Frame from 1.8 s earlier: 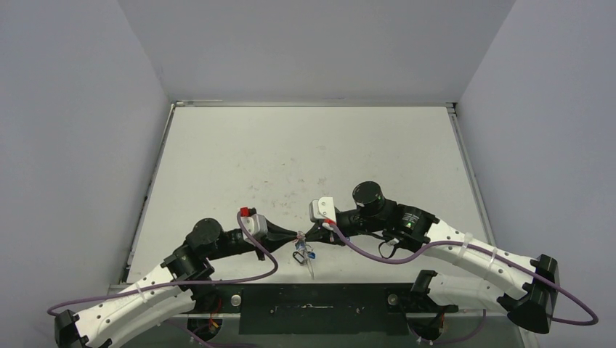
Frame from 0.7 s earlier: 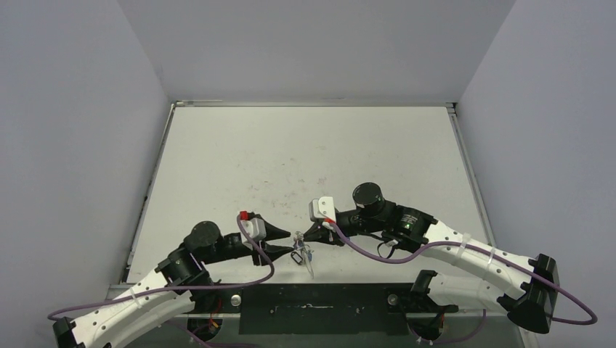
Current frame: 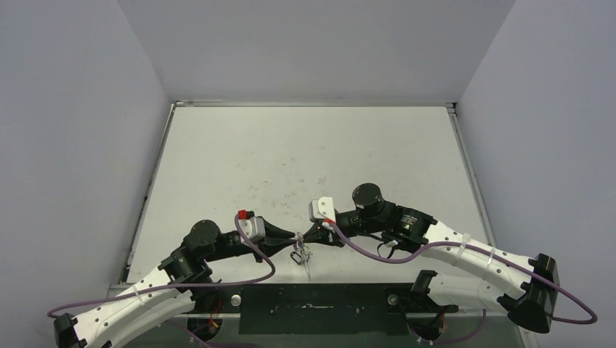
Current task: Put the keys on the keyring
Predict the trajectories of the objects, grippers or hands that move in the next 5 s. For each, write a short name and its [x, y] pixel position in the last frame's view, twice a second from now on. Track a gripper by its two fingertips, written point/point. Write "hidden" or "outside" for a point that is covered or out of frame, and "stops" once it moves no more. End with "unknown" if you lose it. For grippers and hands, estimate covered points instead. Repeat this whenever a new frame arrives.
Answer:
key with black tag: [296, 258] [297, 258] [297, 258] [297, 258] [299, 269] [301, 280] [299, 286] [290, 281] [289, 281] [290, 281] [291, 263]

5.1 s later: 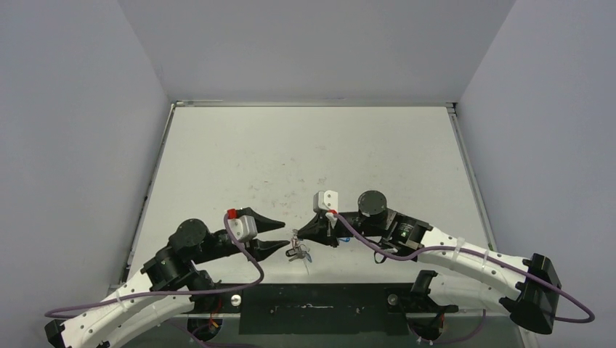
large flat metal keyring: [301, 253] [289, 245] [292, 246] [306, 244] [306, 244] [300, 249] [299, 256] [295, 255] [294, 253] stops
key with black tag: [293, 253] [293, 252] [291, 255] [308, 248] [302, 257] [294, 263] [293, 261] [295, 266] [296, 268] [295, 263] [294, 256]
key with blue tag: [307, 256] [306, 239] [304, 242] [304, 244] [306, 243] [306, 243] [300, 250] stops
key with red tag: [295, 242] [291, 234] [291, 234] [290, 237] [288, 240] [281, 245] [287, 247] [287, 246] [289, 242] [288, 236] [289, 232]
robot's left gripper: [285, 224]/[290, 239] [285, 223]/[288, 231] [291, 222]/[293, 225] [293, 222]/[295, 228] [293, 227]/[294, 229] [289, 230]/[290, 232] [290, 237]/[291, 239] [290, 237]/[291, 240] [289, 233]/[290, 240] [278, 224]/[284, 239] [285, 229]/[286, 232]
robot's right gripper: [297, 235]/[297, 233] [296, 225]/[297, 223] [295, 225]/[296, 222] [295, 225]/[295, 222] [295, 228]/[296, 222] [297, 230]/[298, 212] [294, 241]/[293, 227] [292, 239]/[291, 233] [291, 238]/[291, 236] [292, 232]/[292, 229] [290, 230]/[290, 228]

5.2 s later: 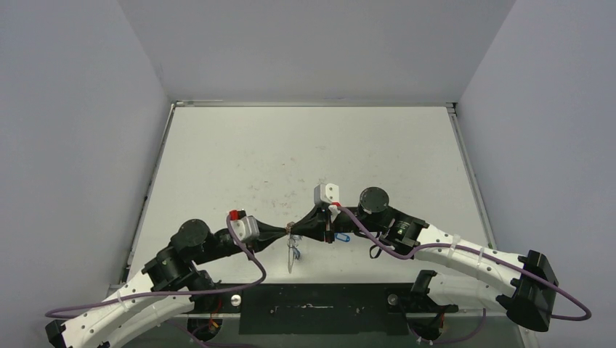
key with black tag: [295, 254] [297, 258] [295, 260] [288, 255] [293, 259] [287, 266] [298, 240] [294, 251] [294, 261] stops
robot's left gripper: [286, 230]/[287, 232] [288, 235]/[289, 237] [278, 226]/[282, 239] [280, 221]/[284, 232] [287, 229]/[288, 232] [288, 230]/[289, 232] [282, 224]/[287, 240] [273, 215]/[280, 232] [289, 223]/[291, 229] stops

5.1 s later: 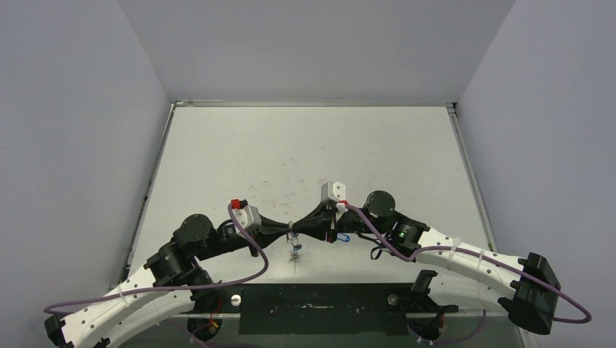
robot's left gripper: [290, 226]/[290, 228] [288, 230]/[289, 232] [294, 233]/[294, 235] [294, 235]/[295, 237] [295, 236]/[295, 239] [294, 237]/[295, 239] [295, 237]/[295, 239] [285, 228]/[289, 241] [282, 231]/[286, 244] [287, 234]/[288, 237] [284, 238]/[285, 240]

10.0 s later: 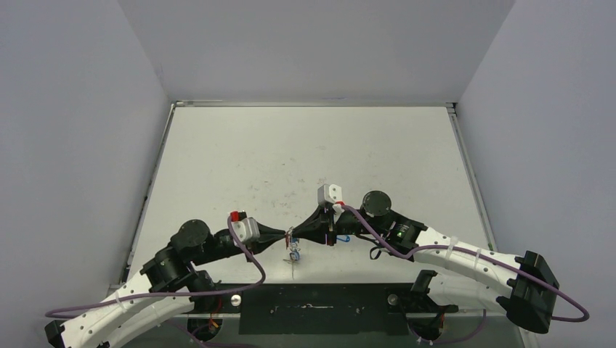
robot's right gripper: [292, 233]/[292, 230] [293, 233]/[293, 231] [293, 233]/[293, 231] [293, 234]/[293, 231] [293, 235]/[293, 233] [293, 234]/[293, 232] [294, 237]/[295, 216] [290, 238]/[290, 226] [286, 240]/[286, 233] [285, 239]/[285, 237] [287, 240]/[287, 238]

